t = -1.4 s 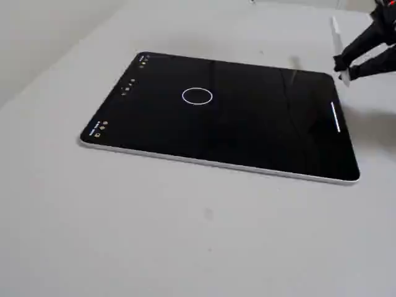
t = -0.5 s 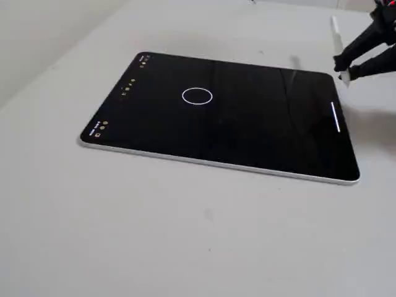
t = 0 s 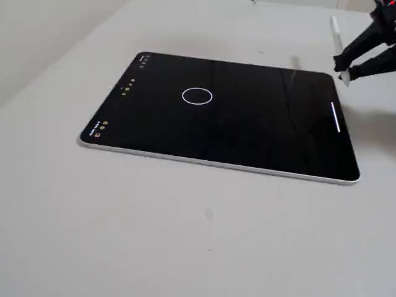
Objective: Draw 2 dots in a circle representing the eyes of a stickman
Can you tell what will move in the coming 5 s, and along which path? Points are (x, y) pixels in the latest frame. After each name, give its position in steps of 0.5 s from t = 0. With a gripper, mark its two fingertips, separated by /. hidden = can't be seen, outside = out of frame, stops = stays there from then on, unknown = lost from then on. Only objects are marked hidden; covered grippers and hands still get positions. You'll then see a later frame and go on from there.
white stylus: (340, 51) (318, 32) (296, 13) (237, 11) (189, 22) (179, 29) (178, 35) (182, 44) (183, 47) (184, 48) (185, 27)
black robot gripper: (338, 64)/(344, 75) (315, 44)/(321, 49) (292, 25)/(297, 22) (234, 28)/(239, 23) (188, 45)/(193, 40) (179, 56)/(185, 50) (180, 63)/(185, 57) (185, 73)/(189, 66) (186, 76)/(190, 68) (188, 77)/(191, 69) (185, 51)/(190, 45)

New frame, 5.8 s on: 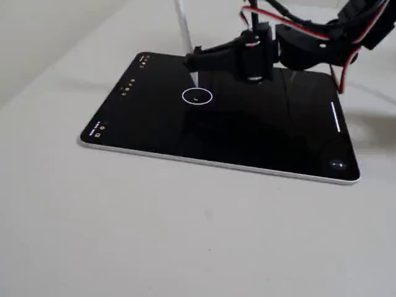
white stylus: (186, 37) (186, 45) (184, 44) hidden hidden hidden hidden (347, 46) (348, 67) stops
black robot gripper: (189, 63)/(194, 57) (190, 72)/(195, 66) (188, 72)/(193, 65) outside outside outside outside (349, 58)/(356, 70) (348, 79)/(356, 90) stops

